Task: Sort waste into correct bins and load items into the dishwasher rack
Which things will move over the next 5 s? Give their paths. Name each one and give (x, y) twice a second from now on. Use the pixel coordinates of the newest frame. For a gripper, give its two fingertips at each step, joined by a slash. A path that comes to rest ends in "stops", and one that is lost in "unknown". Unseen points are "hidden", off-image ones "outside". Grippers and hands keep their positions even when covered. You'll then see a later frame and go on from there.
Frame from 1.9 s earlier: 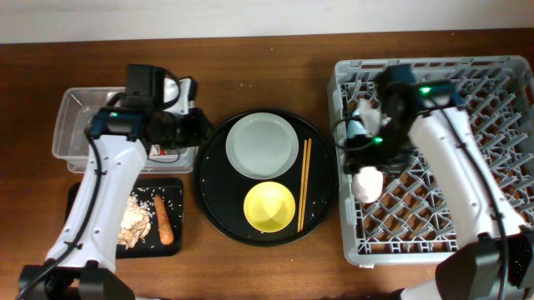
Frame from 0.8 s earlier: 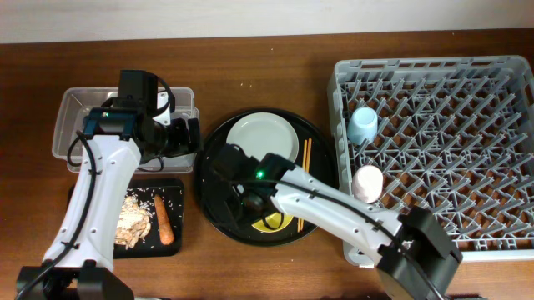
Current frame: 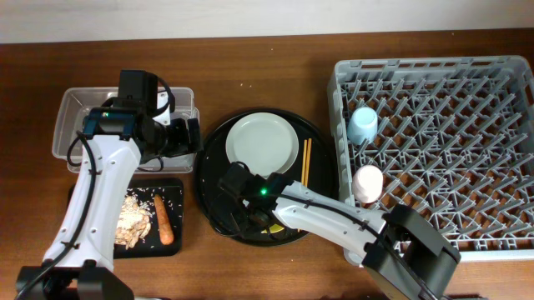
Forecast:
yellow bowl: (270, 208) (269, 150) (406, 68) (397, 83) (440, 85) (442, 103) hidden (442, 103) (442, 103) (442, 103) hidden
pale grey plate: (262, 146) (262, 146) (262, 146) (262, 146) (262, 146) (262, 146) (262, 146) (262, 146) (266, 145) (285, 142) (412, 63)
robot's right gripper: (248, 224)/(252, 222) (249, 162)/(249, 162) (407, 70)/(407, 70) (402, 82)/(402, 82) (441, 94)/(441, 96) (464, 108)/(476, 120) (322, 136)/(363, 134) (285, 141)/(300, 139) (293, 144)/(302, 142) (315, 126)/(316, 126) (485, 79)/(485, 79)

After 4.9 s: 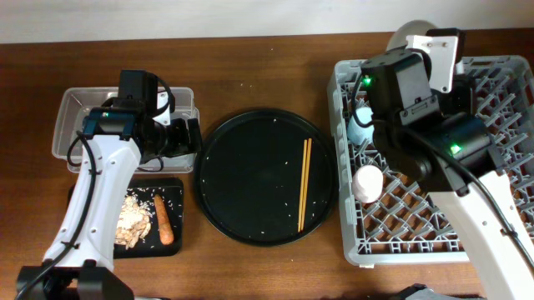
pale grey plate: (414, 55) (405, 93) (402, 100) stops
robot's right gripper: (460, 80)/(460, 80) (457, 77)/(457, 77) (416, 87)/(444, 75) (352, 124)/(375, 121) (290, 157)/(302, 156) (300, 167)/(307, 168) (301, 170)/(307, 171) (296, 173)/(302, 174) (298, 169)/(304, 169) (300, 171)/(306, 172) (302, 170)/(308, 171)

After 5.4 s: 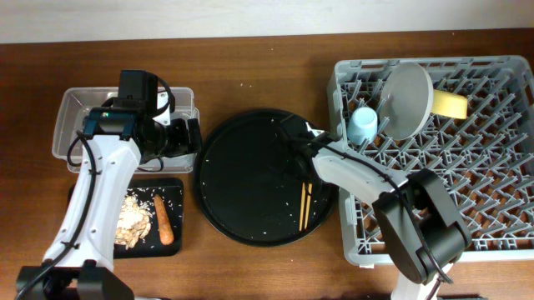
wooden chopstick: (303, 185) (356, 165) (425, 167) (418, 170) (412, 174) stops
wooden chopstick: (310, 183) (310, 183) (310, 183) (310, 183) (310, 183) (310, 183) (310, 183) (310, 183) (317, 167) (449, 154) (469, 168)
robot's right gripper: (306, 171)/(306, 171) (380, 138)/(381, 138) (420, 148)/(421, 148) (430, 150)/(431, 150) (448, 154)/(448, 154) (388, 165)/(388, 166) (308, 166)/(327, 166) (307, 174)/(315, 175) (313, 159)/(313, 159) (473, 152)/(473, 152) (476, 140)/(482, 139)

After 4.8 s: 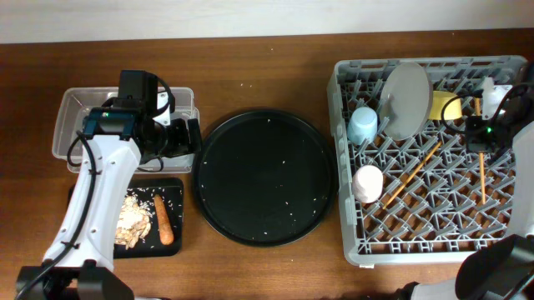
wooden chopstick: (481, 151) (451, 194) stops
robot's left gripper: (161, 151)/(201, 142) (161, 151)/(201, 142) (161, 151)/(201, 142) (161, 151)/(201, 142) (161, 151)/(201, 142) (161, 151)/(201, 142) (161, 151)/(201, 142) (161, 151)/(201, 142) (161, 151)/(201, 142) (159, 149)/(200, 139) (137, 200)/(186, 199)
robot's right gripper: (479, 140)/(479, 140) (458, 139)/(494, 138) (402, 136)/(431, 141) (409, 143)/(445, 144) (385, 267)/(437, 219) (352, 203)/(400, 173) (349, 196)/(390, 176) (380, 181)/(425, 181) stops

